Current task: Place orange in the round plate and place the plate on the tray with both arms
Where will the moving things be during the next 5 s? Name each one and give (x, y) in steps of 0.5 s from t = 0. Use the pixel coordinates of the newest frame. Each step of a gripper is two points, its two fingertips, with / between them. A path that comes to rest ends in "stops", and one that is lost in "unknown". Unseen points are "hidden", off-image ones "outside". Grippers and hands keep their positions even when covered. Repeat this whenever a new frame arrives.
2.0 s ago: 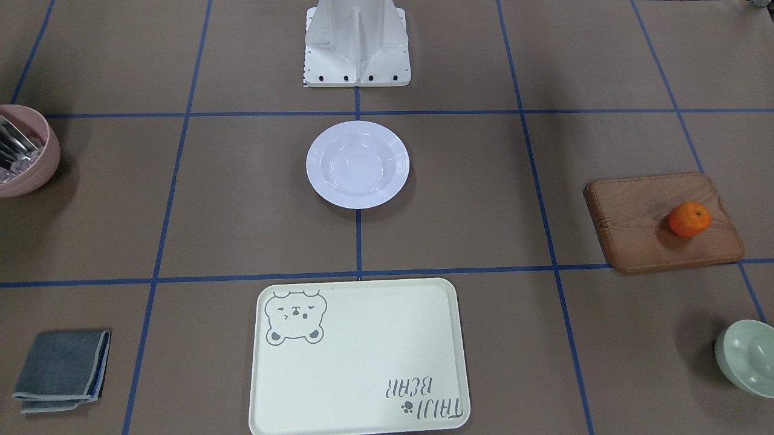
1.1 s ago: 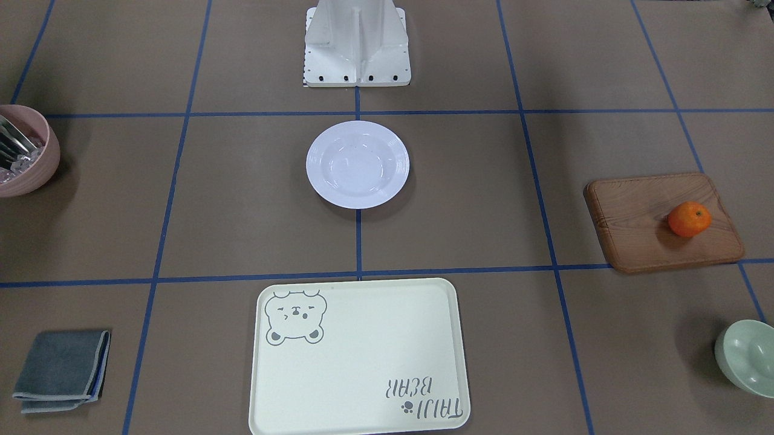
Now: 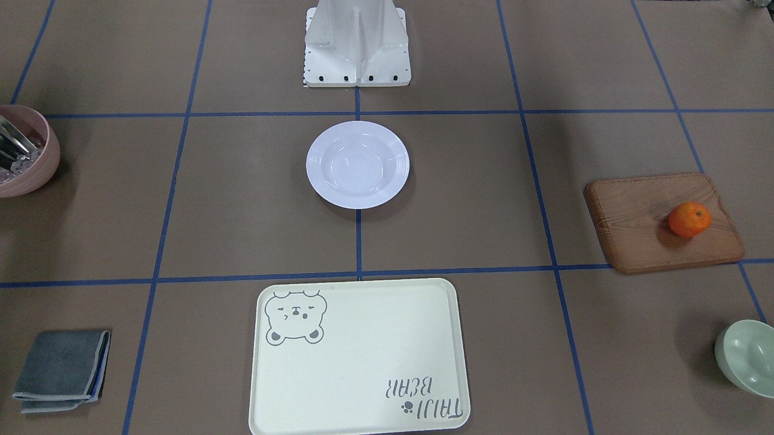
orange: (689, 219) (689, 219) (689, 219) (688, 218) (677, 216) (666, 214) (583, 206) (485, 194) (415, 180) (348, 166) (354, 168)
robot's left gripper: outside outside/(729, 193) (728, 216)/(684, 207) (713, 221)/(671, 213) (707, 227)/(669, 220) (683, 221)/(650, 214) (599, 211)/(565, 207) (470, 189)/(436, 191) (382, 168)/(350, 172) (357, 166)/(327, 170) (371, 171)/(341, 175)
robot's right gripper: outside (3, 206)/outside (47, 206)/outside (50, 206)/outside (52, 207)/outside (60, 207)/(7, 215) (103, 209)/(55, 216) (157, 215)/(114, 217) (213, 215)/(173, 214) (229, 211)/(188, 212) (230, 210)/(190, 211)

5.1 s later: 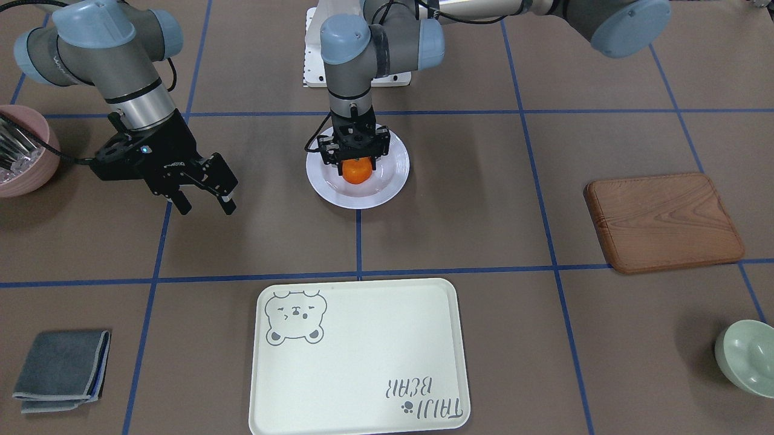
robot's left gripper: (375, 170)/(346, 175) (382, 166)/(345, 170) (380, 158)/(339, 161) (465, 176)/(420, 177) (622, 214)/(569, 209) outside/(745, 208) outside outside outside outside outside
robot's right gripper: (230, 210)/(190, 211) (230, 210)/(190, 211) (231, 210)/(191, 210) (252, 200)/(223, 196) (281, 181)/(264, 174) (302, 161)/(286, 155) (318, 135)/(301, 134) (322, 126)/(307, 126) (327, 131)/(316, 130) (329, 139)/(320, 138) (330, 146)/(322, 145)

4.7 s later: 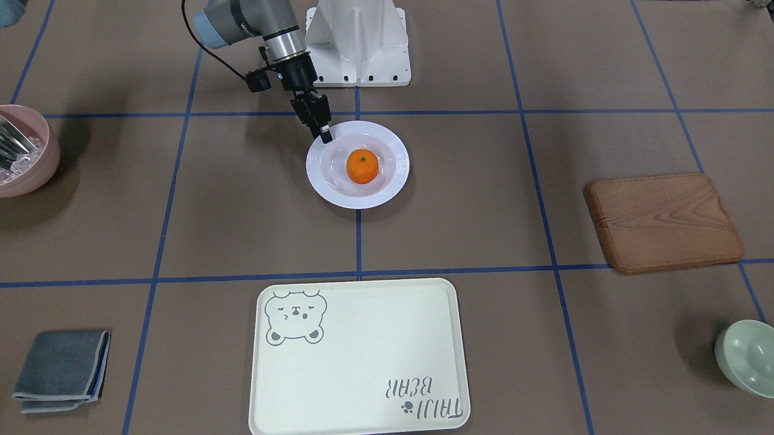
orange: (363, 167) (364, 172) (365, 176) (368, 181) (371, 186) (379, 229) (367, 305) (356, 371) (361, 373) stops
white round plate: (358, 164) (360, 167) (362, 169) (365, 168) (368, 169) (374, 212) (364, 288) (355, 353) (361, 357) (366, 360) (366, 360)
robot's right gripper: (328, 142)/(321, 141) (332, 149)/(325, 147) (333, 151)/(330, 151) (337, 144)/(336, 144) (335, 140)/(335, 140) (341, 172)/(340, 172) (347, 264)/(347, 263) (334, 316)/(334, 315) (346, 316)/(346, 315) (354, 289)/(343, 282) (318, 291)/(280, 277)

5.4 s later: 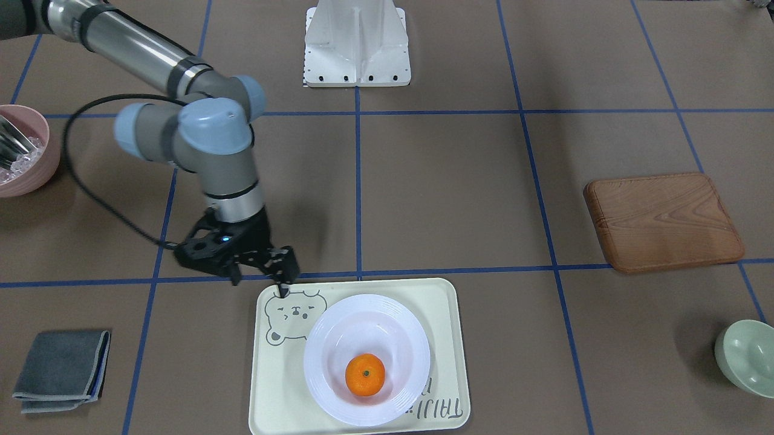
robot's right gripper: (203, 292)/(153, 287) outside outside outside outside outside outside stops

